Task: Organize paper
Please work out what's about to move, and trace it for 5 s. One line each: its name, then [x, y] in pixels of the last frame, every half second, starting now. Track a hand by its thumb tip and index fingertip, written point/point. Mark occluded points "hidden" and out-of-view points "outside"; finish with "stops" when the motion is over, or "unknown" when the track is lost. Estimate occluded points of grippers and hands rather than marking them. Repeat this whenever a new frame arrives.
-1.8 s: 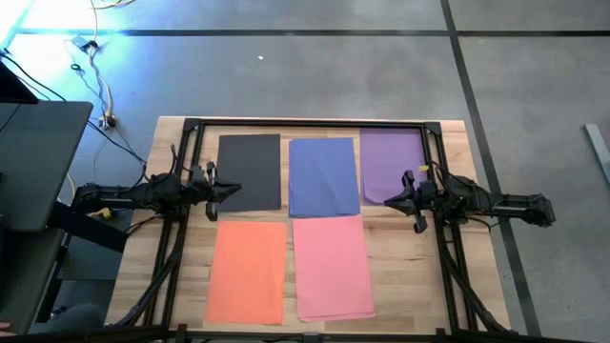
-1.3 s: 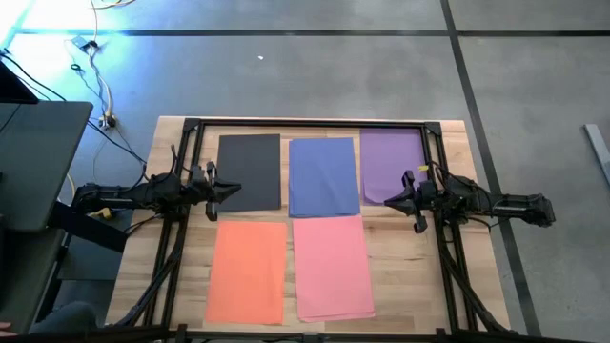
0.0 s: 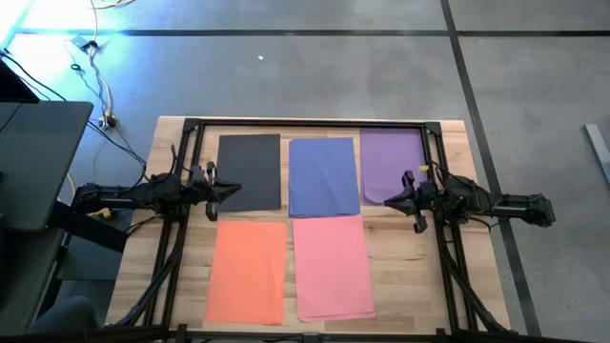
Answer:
hand on the left: outside outside outside outside outside outside outside outside outside [509, 87]/[500, 91] [539, 200]/[530, 203]

